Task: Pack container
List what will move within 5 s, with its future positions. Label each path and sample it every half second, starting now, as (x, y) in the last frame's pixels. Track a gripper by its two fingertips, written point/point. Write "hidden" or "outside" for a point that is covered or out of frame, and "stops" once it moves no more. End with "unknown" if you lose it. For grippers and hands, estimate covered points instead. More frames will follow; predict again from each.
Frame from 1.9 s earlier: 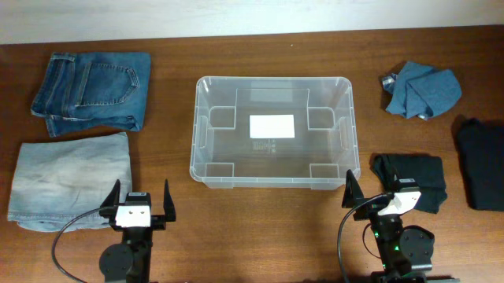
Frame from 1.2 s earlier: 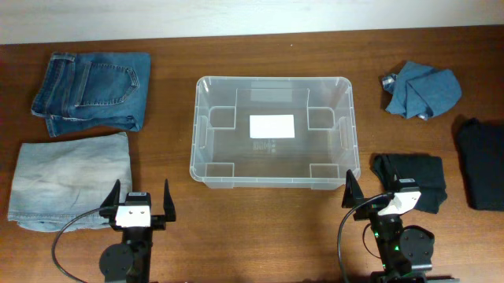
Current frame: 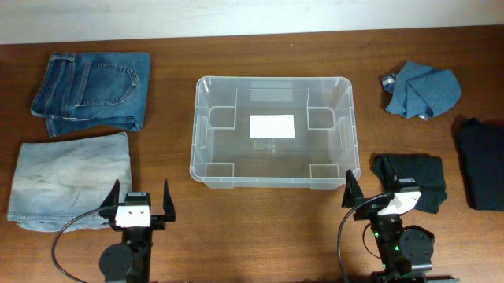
robot's right gripper: (350, 171)/(389, 169) (350, 171)/(389, 169) (350, 171)/(389, 169) (349, 170)/(385, 168) (390, 163)/(440, 168) (416, 148)/(468, 166) (438, 91)/(482, 108) (442, 93)/(470, 113) (445, 99)/(467, 120) (428, 91)/(449, 112) (428, 90)/(447, 112)

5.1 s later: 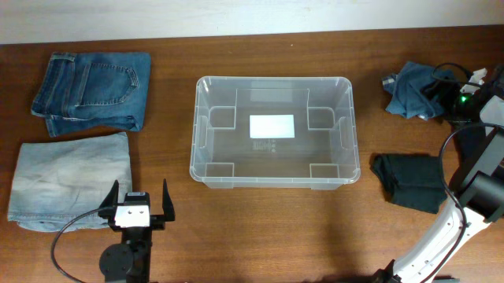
blue garment: (422, 90) (421, 90) (414, 87) (416, 94) (438, 63) (380, 60) (319, 90) (257, 121) (242, 125) (235, 137) (232, 141)
robot's right gripper: (428, 89)/(448, 111) (423, 86)/(444, 106) (426, 95)/(433, 101) (434, 99)/(434, 99) (463, 56)/(463, 57) (362, 73)/(362, 73) (272, 108)/(273, 108) (255, 122)/(255, 122) (250, 117)/(250, 117) (240, 129)/(240, 130) (234, 136)/(241, 137)

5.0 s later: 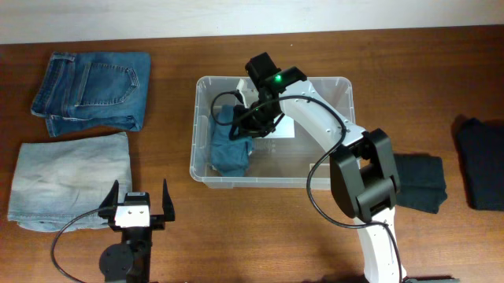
blue garment: (232, 141) (239, 144) (241, 144) (242, 144) (239, 145) stops
robot's right gripper: (234, 136)/(241, 137) (244, 142)/(259, 140) (251, 122)/(266, 118) (267, 132)/(267, 132) (255, 139)/(255, 139) (253, 142)/(262, 140) (280, 88)/(319, 82) (399, 89)/(449, 103) (431, 155)/(460, 190) (429, 174)/(445, 209) (435, 174)/(451, 210)

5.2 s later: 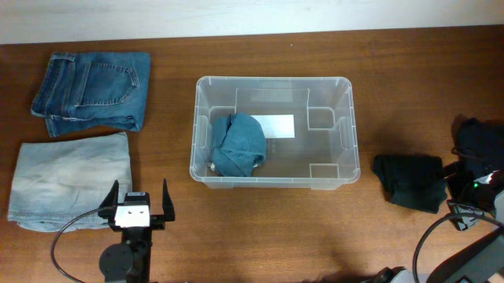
small black garment: (412, 182) (412, 182) (412, 182) (412, 178) (412, 174) (408, 160) (408, 129) (365, 104) (297, 118) (278, 141) (280, 145)
robot's right gripper: (437, 175)/(451, 211) (414, 169)/(431, 202) (416, 175)/(432, 208) (416, 171)/(431, 204) (421, 167)/(431, 190) (420, 160)/(421, 163) (416, 126)/(417, 129) (378, 87)/(379, 88) (291, 120)/(293, 120) (277, 138)/(280, 139) (275, 137)/(304, 139)

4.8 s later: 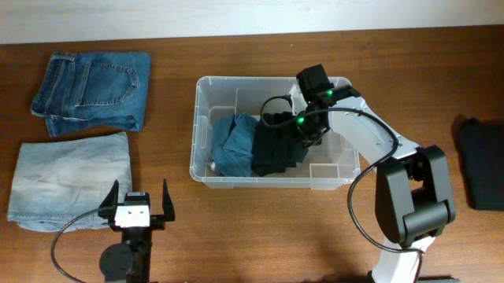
robot's right gripper: (271, 136)/(297, 140) (278, 111)/(312, 111) (295, 137)/(302, 137) (282, 146)/(286, 146) (280, 131)/(300, 130) (391, 87)/(424, 101) outside outside outside outside (502, 174)/outside

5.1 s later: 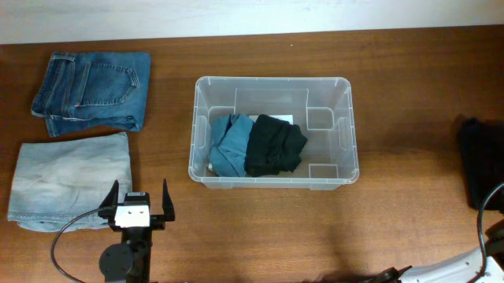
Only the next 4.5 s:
black garment with red trim: (485, 165) (484, 160) (484, 160) (484, 152) (482, 129) (442, 83) (387, 75) (298, 98) (261, 88) (276, 98)
robot's right gripper: (499, 170)/outside (488, 164)/(499, 199) (495, 161)/(502, 196) (496, 176)/(497, 179) (493, 140)/(493, 140) (453, 71)/(453, 71) (384, 67)/(384, 67) (297, 87)/(297, 87) (255, 73)/(255, 73) (274, 85)/(275, 85)

